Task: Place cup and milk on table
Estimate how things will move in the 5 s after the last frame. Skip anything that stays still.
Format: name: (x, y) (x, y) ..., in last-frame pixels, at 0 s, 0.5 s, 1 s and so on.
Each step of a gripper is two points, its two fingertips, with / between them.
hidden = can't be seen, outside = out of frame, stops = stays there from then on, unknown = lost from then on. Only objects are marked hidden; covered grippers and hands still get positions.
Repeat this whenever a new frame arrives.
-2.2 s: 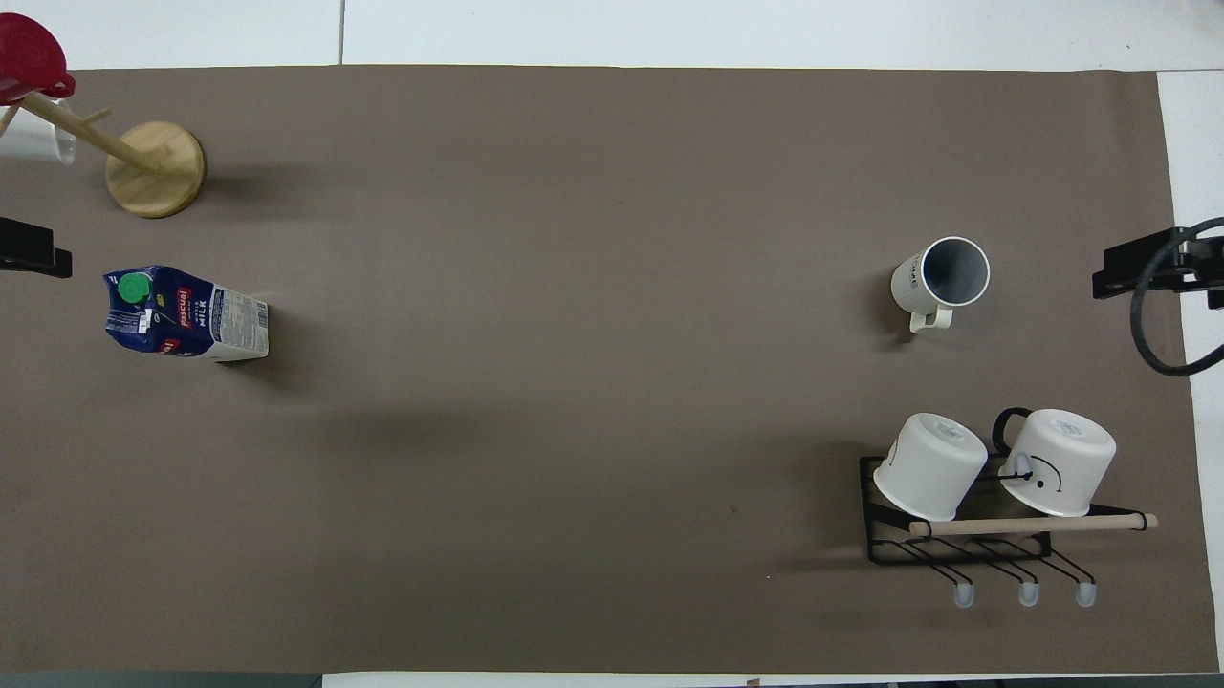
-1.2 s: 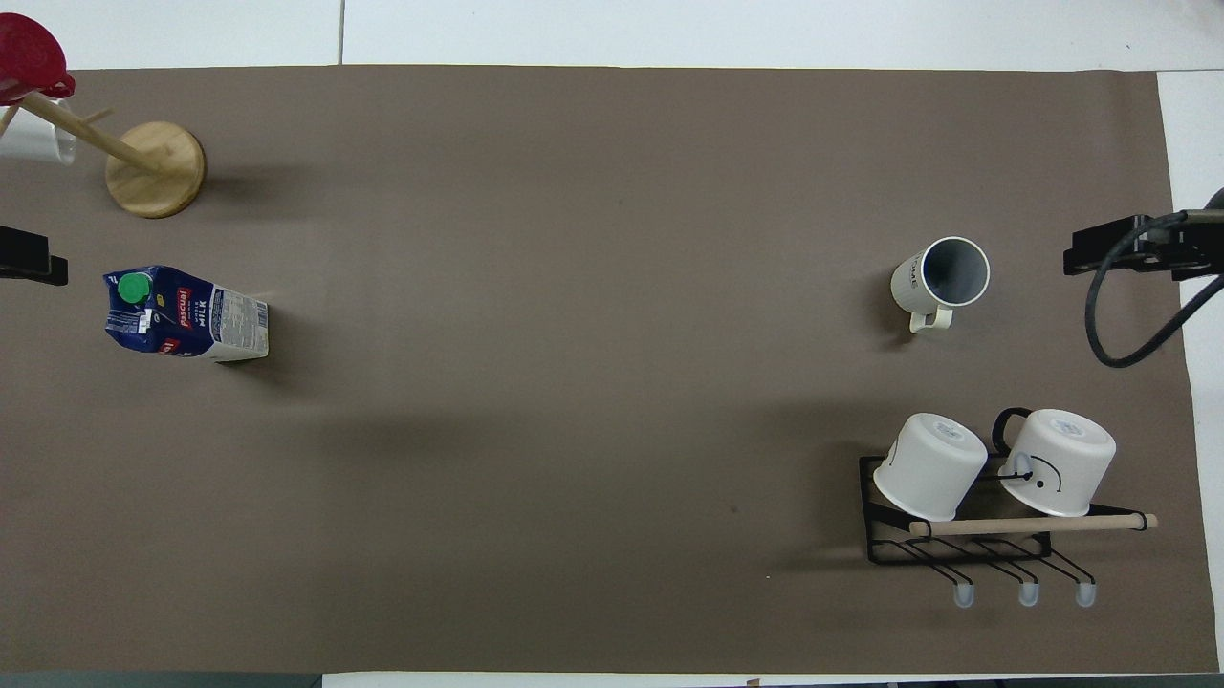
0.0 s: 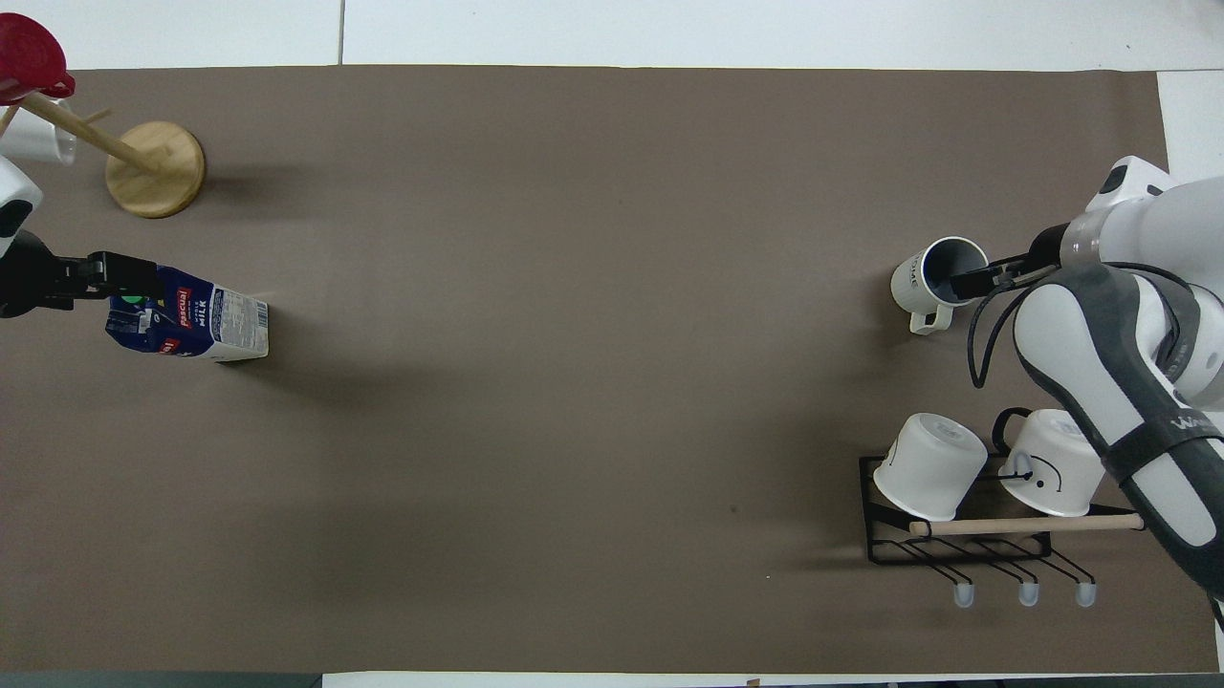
blue milk carton: (186, 315) (186, 315) (185, 315) (183, 314) (164, 293) (239, 282) (380, 303) (452, 316) (498, 322) (541, 327) (567, 331)
cream mug with grey interior: (939, 281) (938, 282) (931, 280) (883, 269) (757, 292) (668, 324) (651, 334) (656, 328) stops
robot's left gripper: (152, 287)/(65, 297) (174, 291)/(94, 303) (181, 290)/(100, 302) (163, 295)/(127, 301) (125, 271)/(86, 276) (211, 254)/(171, 260) (374, 273)/(335, 281) (453, 290)/(416, 297) (504, 295)/(468, 303) (534, 300)/(499, 308) (577, 315)/(542, 324)
robot's right gripper: (1022, 267)/(956, 286) (1002, 272)/(954, 288) (966, 276)/(963, 277) (926, 254)/(923, 255) (781, 287)/(778, 288) (686, 313)/(683, 315) (679, 315)/(676, 316) (693, 311)/(678, 318) (841, 249)/(764, 262) (1044, 248)/(948, 244) (1164, 309)/(1058, 297)

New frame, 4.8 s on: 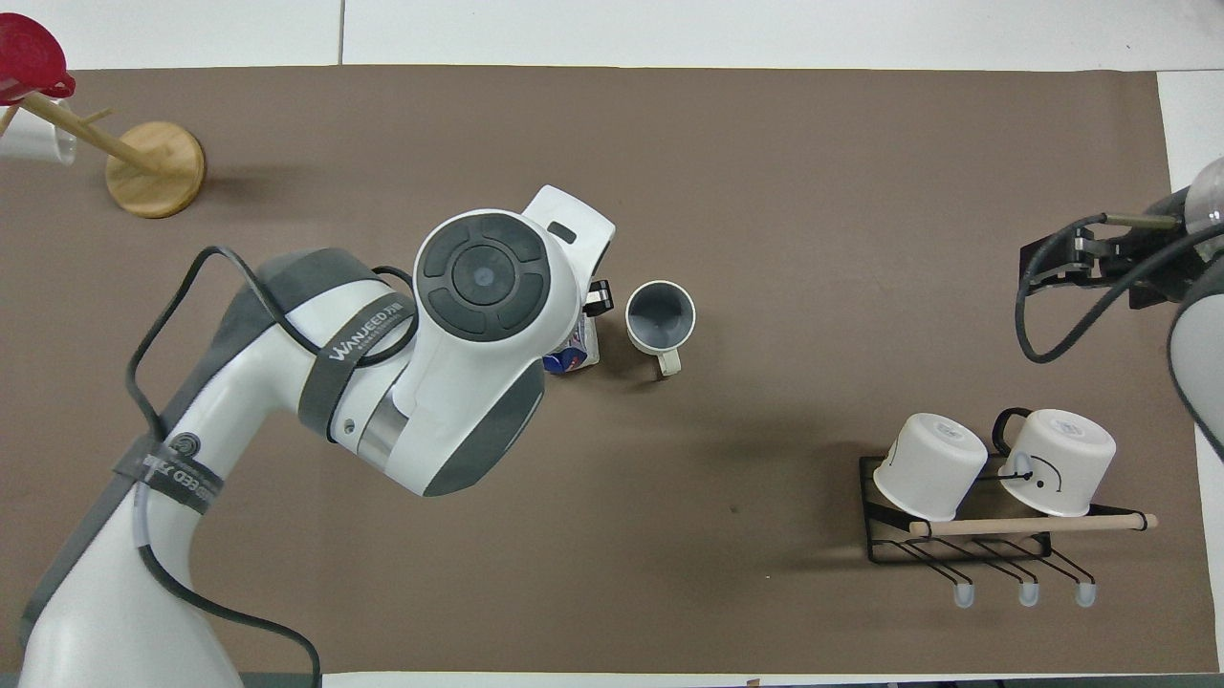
robot's left gripper: (562, 309)/(526, 318) (571, 306)/(536, 314) (579, 290)/(506, 308) (463, 249)/(370, 277) (207, 241)/(107, 257) (84, 256)/outside (58, 275)/outside (62, 275)/outside (64, 281)/outside stops
robot's right gripper: (1130, 298)/(1026, 286) outside/(1115, 299) (1220, 310)/(1110, 303) (1217, 311)/(1106, 304) outside/(1116, 305) (1214, 302)/(1101, 298) stops

